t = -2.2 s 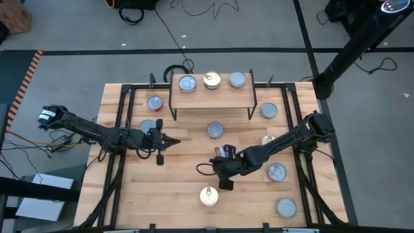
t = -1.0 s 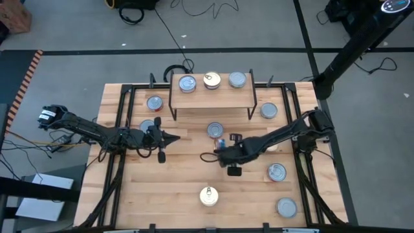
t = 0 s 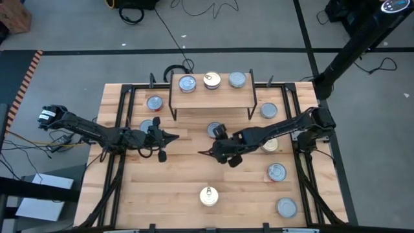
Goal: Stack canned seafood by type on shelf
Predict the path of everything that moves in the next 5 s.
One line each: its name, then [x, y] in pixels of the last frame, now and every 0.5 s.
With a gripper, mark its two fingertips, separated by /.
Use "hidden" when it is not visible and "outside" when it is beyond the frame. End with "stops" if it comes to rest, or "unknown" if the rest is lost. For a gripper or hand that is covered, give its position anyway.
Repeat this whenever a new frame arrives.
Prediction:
robot's right gripper: [220, 149]/[216, 142] [222, 152]/[214, 143] [223, 149]/[214, 141] [219, 153]/[213, 145] [218, 154]/[213, 144] [219, 153]/[217, 142] [222, 152]/[220, 142] [224, 152]/[223, 143] [224, 152]/[223, 144] [220, 147]/[218, 138] [209, 109]/[208, 101]

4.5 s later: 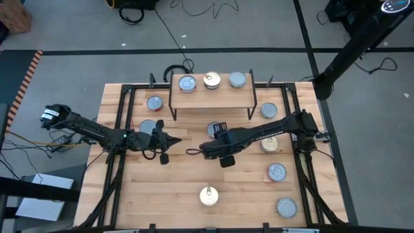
robot's right gripper: [220, 147]/[218, 138] [209, 109]/[208, 101] [205, 79]/[203, 71] [208, 77]/[206, 69] [209, 80]/[207, 71] [212, 85]/[209, 74] [209, 85]/[206, 75] [203, 86]/[203, 84] [194, 105]/[194, 104] [204, 110]/[204, 110] [208, 129]/[208, 128]

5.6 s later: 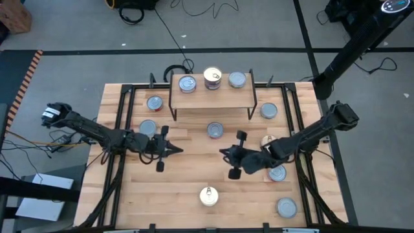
silver can with green label: [268, 111] [268, 111] [268, 111] [268, 111] [268, 111] [268, 111] hidden hidden [261, 126] stops
robot's left gripper: [183, 152]/[183, 152] [184, 159]/[184, 159] stops
robot's right gripper: [220, 150]/[220, 150] [248, 138]/[248, 138] [267, 124]/[267, 124] [269, 116]/[269, 116] [274, 113]/[274, 113] [275, 113]/[275, 113] [278, 118]/[278, 118] [271, 125]/[271, 125] [253, 137]/[253, 137] [251, 133]/[251, 133] [253, 132]/[253, 132]

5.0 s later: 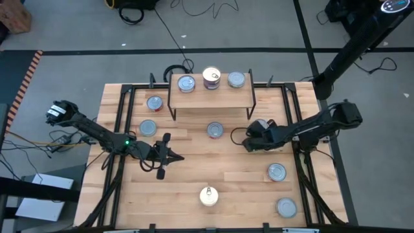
silver can with green label: [261, 126] [236, 127] [234, 125] [234, 119] [234, 115] [233, 113] stops
silver can with red label: [215, 131] [215, 131] [215, 131] [215, 131] [215, 131] [216, 135] [217, 142] [218, 148] [221, 156] [223, 160] [223, 160]
robot's right gripper: [253, 132]/[253, 132] [244, 142]/[244, 142] [231, 137]/[234, 135] [224, 132]/[234, 127] [228, 124]/[239, 121] [230, 117]/[239, 115] [233, 118]/[233, 118] [233, 133]/[234, 132] [225, 130]/[229, 128] [218, 123]/[229, 120] [219, 118]/[230, 115]

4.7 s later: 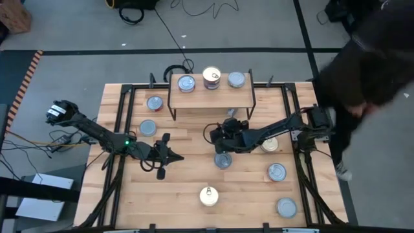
robot's right gripper: [218, 122]/[229, 119] [220, 115]/[230, 113] [221, 114]/[229, 112] [219, 123]/[222, 121] [213, 135]/[213, 135] [212, 144]/[212, 144] [209, 145]/[209, 144] [208, 135]/[208, 135] [216, 130]/[216, 130] [211, 128]/[214, 126] [215, 129]/[223, 125]

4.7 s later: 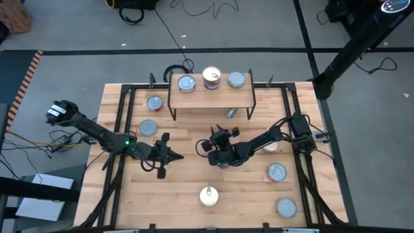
silver can with green label: [232, 111] [232, 111] [232, 111] [232, 111] [232, 111] [232, 111] [232, 111] [230, 115] [224, 124] [225, 138] [220, 142]
silver can with red label: [223, 160] [223, 160] [223, 160] [223, 160] [223, 160] [223, 160] [223, 160] [223, 161] [224, 164] [228, 171] [228, 173]
robot's right gripper: [212, 127]/[217, 125] [216, 129]/[225, 125] [219, 121]/[228, 118] [223, 117]/[233, 115] [226, 116]/[236, 114] [229, 111]/[238, 110] [232, 111]/[235, 111] [232, 115]/[232, 115] [226, 133]/[226, 133] [224, 149]/[224, 149] [228, 147]/[228, 147]

